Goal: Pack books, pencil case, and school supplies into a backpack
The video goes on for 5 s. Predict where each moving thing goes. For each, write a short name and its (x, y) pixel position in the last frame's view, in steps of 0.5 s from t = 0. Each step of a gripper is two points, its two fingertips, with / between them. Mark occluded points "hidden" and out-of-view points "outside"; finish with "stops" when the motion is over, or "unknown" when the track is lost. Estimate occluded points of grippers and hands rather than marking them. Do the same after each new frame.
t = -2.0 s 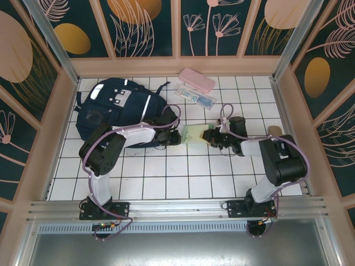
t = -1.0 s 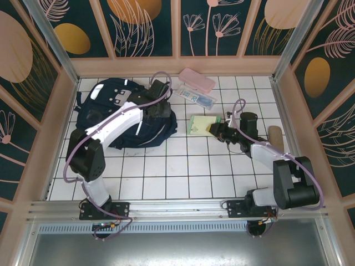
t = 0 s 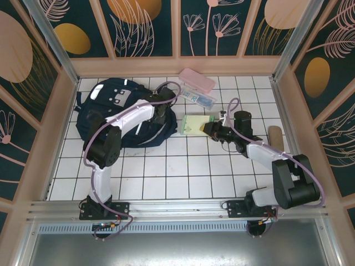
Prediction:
yellow-green notebook: (197, 125) hidden hidden hidden hidden (135, 115) stops
robot's left gripper: (153, 118)/(154, 118) (140, 93)/(140, 93) (136, 88)/(136, 88) (139, 89)/(139, 88) (136, 87)/(136, 87) stops
robot's right gripper: (207, 125)/(209, 126) (188, 114)/(190, 116) (161, 102)/(162, 104) (131, 102)/(133, 103) (126, 106)/(132, 109) (137, 104)/(144, 108) (142, 111)/(150, 114) (152, 110)/(158, 113) (149, 110)/(149, 110) (134, 113)/(134, 113) (145, 106)/(148, 108)

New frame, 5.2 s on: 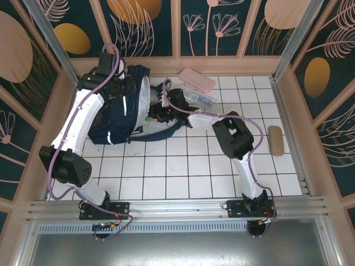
navy blue backpack: (128, 108) (128, 108) (129, 108) (130, 110) (132, 112) (132, 113) (132, 114) (132, 115) (131, 117) (129, 117) (128, 116)
pink pencil case: (197, 80) (197, 80) (197, 80) (197, 80) (197, 81) (200, 84) (209, 93) (217, 102) (222, 122) (217, 133) (215, 132)
robot's left gripper: (134, 87)/(135, 87) (135, 88)/(135, 88) (136, 88)/(136, 88) (138, 91)/(138, 91) (142, 101)/(143, 101) (142, 102)/(143, 101) (142, 102)/(143, 102) (141, 103)/(142, 103) (138, 107)/(144, 106) (153, 107)/(161, 105) (176, 113)/(183, 112)
robot's right gripper: (150, 108)/(154, 110) (150, 110)/(154, 111) (138, 115)/(141, 116) (159, 110)/(164, 111) (202, 98)/(208, 100) (216, 84)/(221, 86) (211, 77)/(215, 79) (215, 94)/(220, 97) (211, 124)/(215, 126) (212, 130)/(222, 134) (235, 135)/(246, 143)

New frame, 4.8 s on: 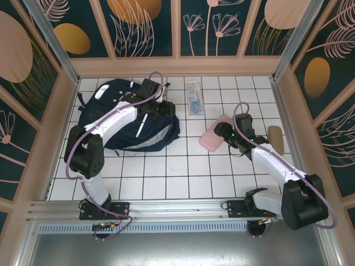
pink pencil case: (216, 133) (214, 131) (212, 130) (211, 129) (211, 127) (213, 125) (215, 122) (209, 121) (189, 118) (165, 113) (146, 111)
robot's left gripper: (169, 113)/(176, 112) (185, 119)/(191, 118) (193, 129)/(198, 128) (200, 133)/(204, 133) (201, 133)/(204, 133) (201, 134)/(203, 133) (172, 111)/(179, 111) (153, 119)/(162, 122) (156, 116)/(157, 116) (144, 92)/(144, 92) (141, 91)/(142, 91)
robot's right gripper: (228, 128)/(239, 135) (233, 135)/(244, 142) (221, 126)/(230, 131) (219, 131)/(229, 135) (213, 129)/(220, 134) (217, 131)/(220, 134) (218, 128)/(222, 130) (212, 127)/(216, 130) (201, 123)/(205, 126) (173, 112)/(177, 114) (141, 110)/(144, 111)

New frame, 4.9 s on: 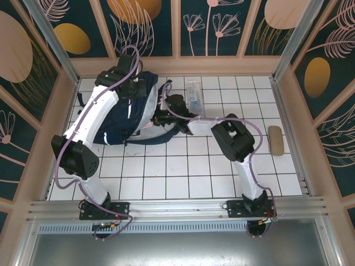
pink pencil case: (146, 110) (148, 113) (153, 115) (152, 117) (151, 118) (152, 120) (152, 122) hidden hidden hidden hidden
clear stationery set pouch: (195, 98) (195, 98) (195, 98) (195, 98) (195, 98) (195, 98) (195, 98) (196, 103) (201, 121) (200, 127) (201, 127)
robot's left gripper: (142, 91)/(143, 91) (140, 91)/(141, 91) (141, 91)/(141, 91) (142, 92)/(142, 92) (142, 92)/(142, 92) (145, 97)/(145, 97) (150, 107)/(151, 107) (146, 109)/(154, 107) (166, 113)/(174, 111) (189, 127)/(192, 127) (193, 137)/(195, 137)
robot's right gripper: (145, 109)/(148, 111) (149, 111)/(152, 113) (155, 117)/(159, 118) (150, 116)/(160, 119) (157, 116)/(173, 119) (181, 109)/(192, 111) (201, 105)/(205, 106) (204, 112)/(208, 112) (203, 134)/(207, 135) (215, 126)/(221, 128) (214, 131)/(219, 134)

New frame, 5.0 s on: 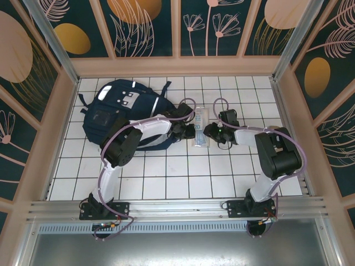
clear stationery set pouch: (201, 127) (199, 126) (200, 125) (202, 124) (201, 124) (184, 120) (156, 116) (149, 120) (148, 121) stops
robot's left gripper: (193, 137)/(195, 137) (193, 137)/(195, 137) (190, 133)/(194, 133) (168, 109)/(174, 109) (161, 120)/(163, 121) (153, 101)/(154, 101) (143, 92)/(144, 92) (145, 95)/(145, 95) (147, 97)/(148, 97) (152, 101)/(152, 101) (154, 104)/(155, 104)
robot's right gripper: (214, 131)/(219, 134) (211, 131)/(213, 132) (212, 129)/(212, 129) (216, 127)/(216, 127) (215, 127)/(215, 127) (198, 121)/(198, 121) (170, 115)/(170, 115) (157, 115)/(164, 118) (172, 111)/(181, 115) (227, 113)/(245, 122) (281, 128)/(295, 144)

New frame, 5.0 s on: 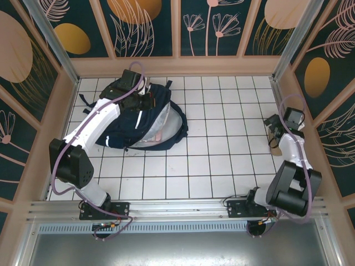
navy blue backpack: (137, 116) (137, 116) (137, 116) (137, 116) (137, 116) (137, 116) (137, 115) (137, 115) (137, 115) (147, 118) (159, 120)
pink pencil case: (154, 123) (154, 123) (154, 123) (154, 123) (154, 123) (154, 123) (154, 123) (154, 123) (154, 123) (164, 126) (177, 131)
clear stationery set pouch: (149, 123) (149, 123) (149, 123) (149, 123) (149, 123) (149, 123) (149, 123) (149, 123) (150, 123) (160, 126) (173, 130)
brown oblong case: (276, 141) (273, 138) (271, 136) (268, 134) (245, 128) (209, 122) (174, 120) (169, 123) (170, 124) (179, 128) (192, 133)
robot's left gripper: (155, 104)/(155, 104) (154, 104)/(155, 104) (154, 105)/(155, 105) (154, 105)/(155, 105) (153, 104)/(154, 104) (150, 101)/(150, 101) (148, 101)/(149, 100) (148, 101)/(149, 101) (150, 103)/(150, 102) (163, 107)/(163, 107) (200, 114)/(200, 114)
robot's right gripper: (281, 129)/(295, 144) (283, 139)/(295, 154) (272, 137)/(285, 150) (272, 137)/(284, 147) (259, 133)/(269, 139) (209, 117)/(220, 119) (173, 120)/(183, 121) (171, 116)/(187, 117) (188, 114)/(200, 115) (202, 121)/(202, 121) (225, 134)/(225, 134)

